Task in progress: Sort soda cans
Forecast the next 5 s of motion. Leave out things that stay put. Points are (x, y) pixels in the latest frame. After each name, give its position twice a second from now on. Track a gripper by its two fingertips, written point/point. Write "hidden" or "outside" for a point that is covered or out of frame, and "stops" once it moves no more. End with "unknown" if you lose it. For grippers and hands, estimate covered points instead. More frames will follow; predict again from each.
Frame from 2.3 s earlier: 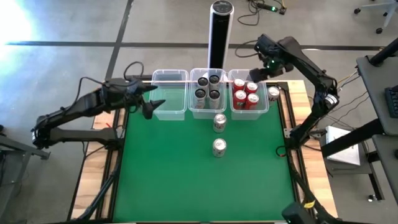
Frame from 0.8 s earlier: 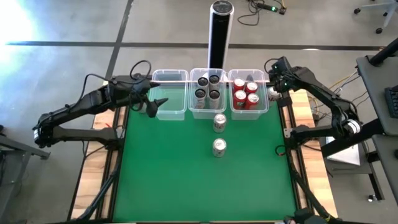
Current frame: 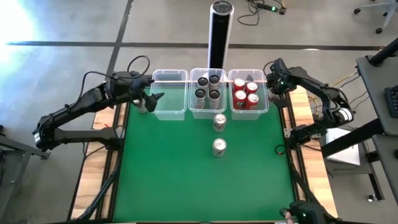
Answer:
silver soda can: (273, 95) (275, 92) hidden (241, 62) (200, 108) hidden hidden hidden hidden hidden hidden
left gripper: (155, 81)/(165, 93) (154, 77)/(163, 90) (152, 77)/(156, 91) (136, 86)/(143, 100) (136, 88)/(142, 101) (136, 81)/(140, 91) (148, 88)/(147, 101) (170, 105)/(170, 121) (176, 116)/(175, 134) (190, 131)/(190, 149) (201, 134)/(201, 150)
right gripper: (271, 89)/(274, 100) (272, 86)/(277, 98) (286, 64)/(292, 75) (241, 58)/(238, 69) (201, 103)/(200, 115) (206, 144)/(207, 157) (228, 166)/(228, 179) (228, 168)/(229, 180) (228, 167)/(229, 181) (227, 162)/(229, 184) (231, 159)/(233, 181)

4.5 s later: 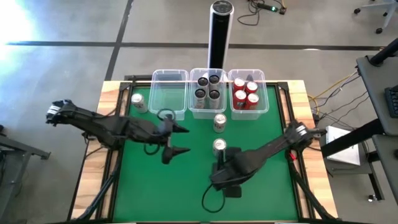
silver soda can: (219, 147) (220, 147) (220, 147) (221, 147) (210, 133) (177, 93) (173, 87) (175, 89) (177, 89) stops
left gripper: (190, 131)/(190, 149) (201, 134)/(201, 150) (212, 138)/(212, 151) (224, 141)/(223, 152) (213, 127)/(212, 139) (177, 88)/(181, 98) (172, 82)/(176, 92) (174, 83)/(178, 94) (175, 83)/(179, 94) stops
right gripper: (227, 162)/(229, 184) (231, 159)/(233, 181) (236, 156)/(236, 179) (240, 153)/(239, 176) (240, 152)/(238, 175) (235, 144)/(232, 165) (231, 134)/(227, 155) (229, 130)/(225, 150) stops

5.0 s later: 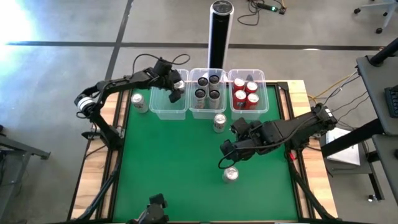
left gripper: (178, 82)/(182, 93) (177, 80)/(181, 93) (177, 79)/(181, 93) (173, 78)/(177, 93) (165, 79)/(168, 94) (162, 79)/(165, 94) (156, 80)/(157, 96) (144, 84)/(143, 100) (137, 89)/(137, 104) (135, 89)/(138, 101) (131, 88)/(141, 95)

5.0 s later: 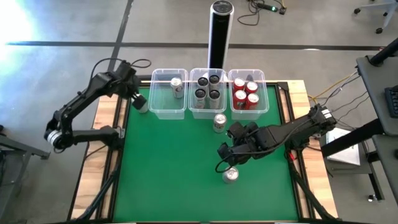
silver soda can: (140, 103) (140, 103) (140, 103) (140, 103) (140, 103) (140, 103) (138, 104) (131, 91) (134, 82) (151, 85) (162, 88)
left gripper: (131, 88)/(141, 95) (126, 92)/(142, 93) (126, 97)/(146, 97) (128, 99)/(146, 98) (130, 102)/(147, 100) (132, 103)/(146, 100) (131, 104)/(144, 101) (125, 91)/(138, 88) (128, 82)/(140, 79) (145, 86)/(157, 83) (156, 88)/(169, 85)
right gripper: (226, 134)/(222, 154) (225, 137)/(221, 157) (226, 139)/(223, 159) (226, 142)/(224, 162) (227, 146)/(225, 166) (228, 147)/(226, 168) (229, 150)/(227, 170) (229, 148)/(227, 169) (228, 146)/(227, 167) stops

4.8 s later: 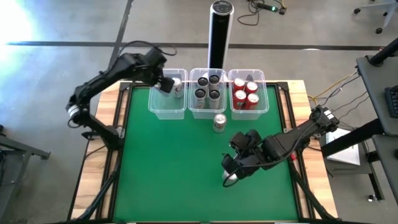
silver soda can: (162, 87) (163, 89) (165, 92) stops
left gripper: (155, 88)/(168, 85) (157, 89)/(169, 87) (159, 91)/(171, 88) (160, 91)/(173, 89) (159, 91)/(173, 89) (157, 90)/(174, 88) (155, 89)/(175, 87) (155, 85)/(170, 89) (154, 81)/(163, 91) (154, 78)/(158, 93) (155, 80)/(160, 95)
right gripper: (229, 145)/(225, 166) (230, 144)/(225, 165) (231, 144)/(225, 165) (231, 144)/(225, 165) (231, 144)/(225, 165) (231, 144)/(225, 165) (231, 144)/(225, 165) (227, 135)/(222, 155) (223, 123)/(218, 142) (219, 115)/(216, 132) (217, 120)/(215, 135)

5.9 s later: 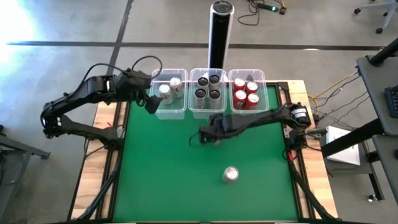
silver soda can: (215, 136) hidden hidden hidden (187, 141) (187, 142) (181, 125) (174, 100) (175, 95) (178, 98) (178, 98)
left gripper: (156, 85)/(162, 99) (159, 96)/(167, 112) (159, 112)/(164, 128) (171, 121)/(174, 136) (184, 129)/(183, 145) (190, 135)/(187, 148) (184, 119)/(182, 131) (176, 94)/(176, 106) (176, 89)/(177, 100) (179, 91)/(179, 103) (180, 91)/(180, 103)
right gripper: (215, 129)/(213, 141) (194, 133)/(190, 144) (188, 134)/(185, 146) (193, 136)/(189, 151) (197, 138)/(194, 156) (199, 142)/(197, 160) (198, 143)/(198, 161) stops

